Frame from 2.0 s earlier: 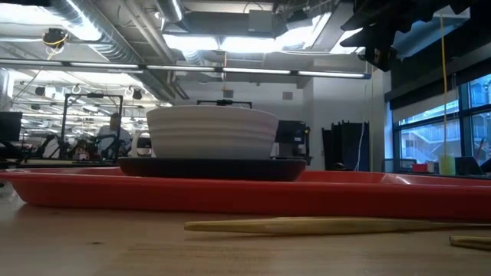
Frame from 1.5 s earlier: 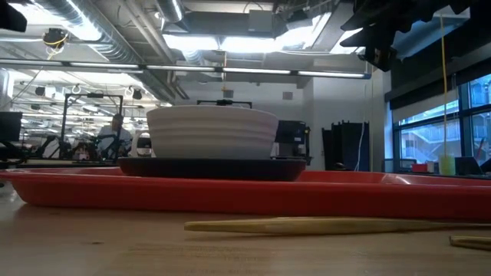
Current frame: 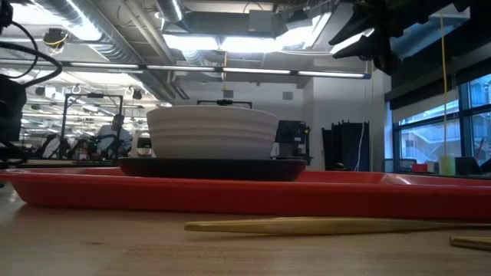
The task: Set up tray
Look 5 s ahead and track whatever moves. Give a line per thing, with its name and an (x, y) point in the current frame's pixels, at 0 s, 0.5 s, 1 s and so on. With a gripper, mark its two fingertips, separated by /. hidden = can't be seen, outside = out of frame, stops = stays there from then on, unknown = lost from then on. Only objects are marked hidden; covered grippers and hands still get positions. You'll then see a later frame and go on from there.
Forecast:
green cloth napkin: hidden hidden hidden hidden (31, 111) (107, 42) (222, 16) (263, 33) (255, 38) (246, 43) (240, 48)
robot's right gripper: (329, 45)/(333, 56) (330, 46)/(333, 57) (330, 46)/(333, 57) (330, 47)/(333, 57) (330, 47)/(333, 58) (330, 47)/(333, 57) (331, 38)/(332, 49) outside outside outside outside

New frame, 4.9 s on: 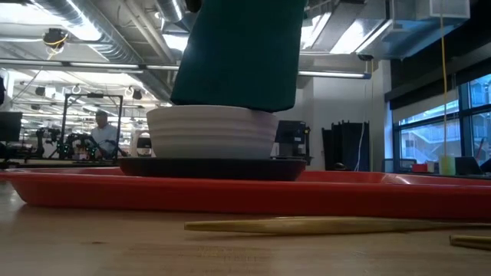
green cloth napkin: (239, 48) (245, 48) (242, 48) (242, 48) (242, 48) (242, 48) (285, 47) (364, 46) (371, 55) (409, 87) (390, 106)
robot's right gripper: outside outside outside/(260, 12) outside/(257, 14) outside outside outside outside outside outside (380, 39)/(378, 41)

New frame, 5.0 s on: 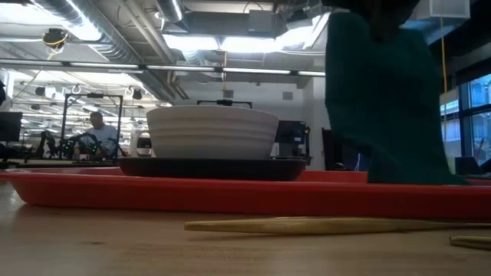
green cloth napkin: (390, 106) (377, 140) (370, 144) (364, 149) (369, 163) (378, 178) stops
robot's right gripper: (380, 39)/(378, 41) (368, 100)/(367, 102) (351, 118)/(350, 119) (348, 120)/(344, 123) (339, 129)/(332, 132) (309, 58)/(312, 66) (471, 62)/outside outside outside outside (474, 111)/(474, 111)

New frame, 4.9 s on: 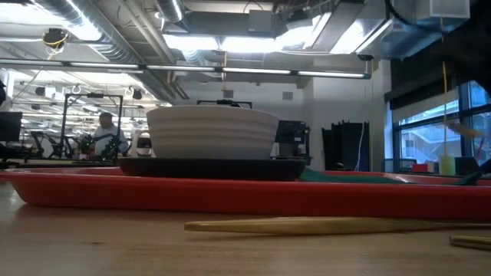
gold spoon: (474, 130) (407, 93) (362, 139) (352, 162) (352, 167) (353, 177) (355, 179) (361, 168) (360, 175) stops
robot's right gripper: outside (384, 102)/(384, 102) (352, 147)/(353, 147) (340, 167)/(340, 167) (344, 177)/(345, 177) (343, 185)/(344, 185) (348, 185)/(349, 185) (352, 167)/(353, 167) (352, 179)/(353, 179) (350, 180)/(354, 181) (351, 180)/(358, 182)

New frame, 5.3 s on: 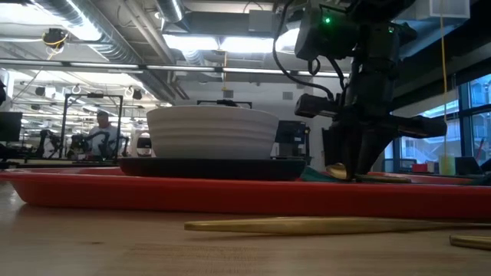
green cloth napkin: (384, 181) (384, 181) (384, 181) (384, 181) (384, 181) (384, 181) (384, 181) (384, 181) (376, 180) (359, 178) (354, 177)
gold spoon: (365, 176) (365, 176) (360, 177) (355, 179) (355, 179) (355, 179) (355, 179) (355, 179) (346, 178) (327, 176) (323, 175)
red tray: (257, 192) (257, 192) (257, 192) (257, 192) (257, 192) (257, 192) (257, 192) (257, 192) (261, 190) (268, 186) (267, 185)
white ribbed bowl: (213, 134) (213, 134) (213, 134) (213, 134) (213, 134) (213, 134) (213, 134) (213, 134) (215, 136) (221, 140) (222, 141)
black plate: (213, 169) (213, 169) (213, 169) (213, 169) (213, 169) (213, 169) (213, 169) (213, 169) (216, 168) (223, 168) (223, 168)
gold knife: (334, 225) (334, 225) (334, 225) (334, 225) (334, 225) (334, 225) (334, 225) (334, 225) (326, 210) (310, 184) (307, 207)
robot's left gripper: outside outside outside outside outside outside (203, 10)/(203, 5) (207, 20)/(206, 15) (207, 20)/(206, 16) outside outside
robot's right gripper: (352, 181)/(358, 182) (352, 180)/(358, 182) (347, 179)/(363, 183) (312, 57)/(324, 70) outside outside outside outside outside outside outside

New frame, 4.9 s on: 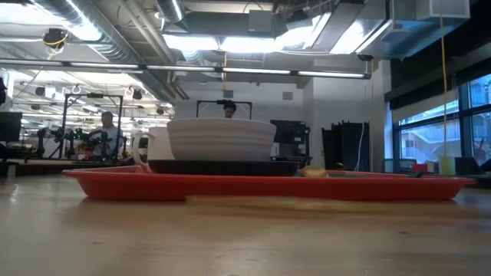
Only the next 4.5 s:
gold knife: (307, 205) (298, 211) (293, 212) stops

